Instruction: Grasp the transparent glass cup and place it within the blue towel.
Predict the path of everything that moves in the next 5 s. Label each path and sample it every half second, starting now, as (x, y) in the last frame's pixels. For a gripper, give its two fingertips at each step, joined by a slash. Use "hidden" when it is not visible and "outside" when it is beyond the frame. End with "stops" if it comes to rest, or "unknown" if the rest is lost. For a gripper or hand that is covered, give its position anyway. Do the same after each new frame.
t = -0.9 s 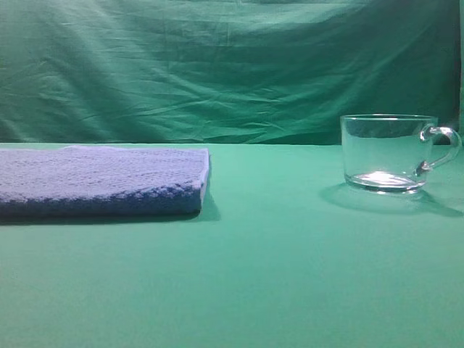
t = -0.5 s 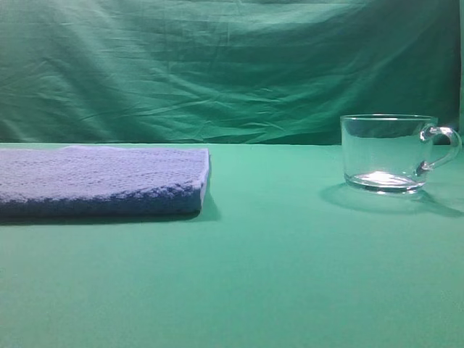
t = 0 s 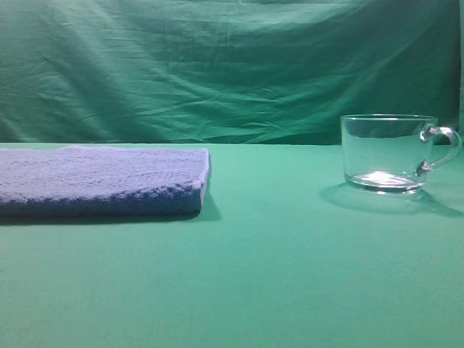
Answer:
transparent glass cup: (398, 153) (398, 153) (398, 153) (398, 153) (398, 153) (398, 153) (398, 153) (398, 153) (387, 149) (318, 73) (173, 55)
black robot gripper: outside outside outside outside outside outside outside (418, 156)/(462, 142) (422, 157)/(445, 149) (347, 75)/(367, 70) (199, 58)/(214, 57)

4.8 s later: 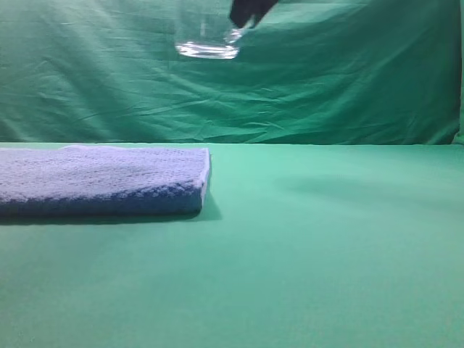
transparent glass cup: (212, 28) (89, 115) (84, 130) (83, 136) stops
black robot gripper: (239, 28)/(253, 27) (114, 123)/(130, 120) (123, 59)/(138, 59) (131, 20)/(146, 22) outside outside outside outside outside outside outside

